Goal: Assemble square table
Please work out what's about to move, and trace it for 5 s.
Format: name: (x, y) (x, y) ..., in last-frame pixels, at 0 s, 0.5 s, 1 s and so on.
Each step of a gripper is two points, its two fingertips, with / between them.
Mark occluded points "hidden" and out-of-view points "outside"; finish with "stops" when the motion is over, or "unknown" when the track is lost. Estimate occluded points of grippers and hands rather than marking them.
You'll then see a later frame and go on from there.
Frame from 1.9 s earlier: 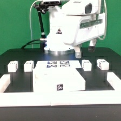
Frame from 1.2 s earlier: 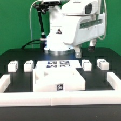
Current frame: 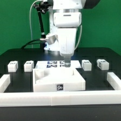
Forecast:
white square tabletop: (58, 79) (58, 79) (58, 79) (58, 79) (58, 79) (58, 79) (62, 80) (66, 80) (71, 81) (75, 81) (83, 82)
gripper: (67, 67)/(67, 61) (67, 67)/(66, 62) (66, 69)/(63, 63) (63, 70)/(61, 63) (58, 75)/(56, 68) (57, 74)/(56, 70) (57, 72)/(57, 71) (57, 72)/(57, 71) (72, 74)/(71, 73) (72, 74)/(72, 73) (83, 76)/(83, 75)

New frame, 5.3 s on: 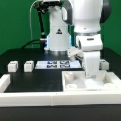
gripper: (88, 76)/(87, 76) (88, 78)/(87, 75) (89, 80)/(86, 73) (89, 74)/(88, 68) (92, 69)/(94, 63) (89, 66)/(100, 62) (95, 63)/(111, 61) (99, 63)/(114, 61) (99, 62)/(114, 60) (98, 62)/(113, 59) (97, 61)/(112, 59)

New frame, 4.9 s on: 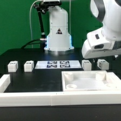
white table leg: (103, 64) (103, 64) (103, 64) (104, 64) (103, 62) (103, 59) (102, 55) (102, 51) (102, 51) (103, 50) (104, 50)
gripper: (97, 61)/(112, 59) (96, 62)/(111, 60) (97, 64)/(111, 62) (100, 64)/(108, 63) (101, 64)/(107, 63) (100, 55)/(106, 54) (99, 59)/(106, 58) (97, 52)/(104, 51) (98, 53)/(105, 52) (99, 50)/(107, 49) (99, 51)/(107, 49)

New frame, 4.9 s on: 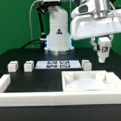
white table leg: (104, 50) (105, 53) (107, 56) (108, 59) (108, 62) (108, 64) (111, 68) (112, 71) (111, 72) (110, 73) (110, 74)
gripper: (99, 50)/(107, 49) (103, 59)/(111, 57) (104, 62)/(112, 60) (103, 60)/(112, 59) (102, 62)/(111, 61) (102, 65)/(111, 64) (105, 69)/(114, 67) (107, 72)/(116, 71) (106, 75)/(115, 74) (106, 76)/(115, 74) (101, 77)/(120, 73)

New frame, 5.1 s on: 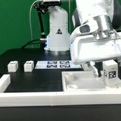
gripper: (101, 77)/(120, 73) (98, 66)/(118, 63) (100, 69)/(120, 64) (100, 70)/(120, 63) (103, 69)/(118, 64) (105, 68)/(114, 65) (105, 68)/(115, 66) (106, 67)/(117, 66) (109, 66)/(119, 67) (113, 65)/outside (107, 65)/outside

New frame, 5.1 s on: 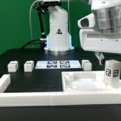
white table leg: (112, 74) (113, 74) (113, 74) (113, 74) (113, 74) (112, 74) (112, 74) (110, 75) stops
gripper: (105, 65)/outside (105, 66)/outside (106, 69)/outside (107, 70)/outside (112, 69)/(120, 66) (111, 69)/(119, 66) (108, 69)/(119, 68) (105, 69)/(116, 69) (103, 69)/(113, 70) (103, 68)/(110, 70) (105, 68)/(109, 70)

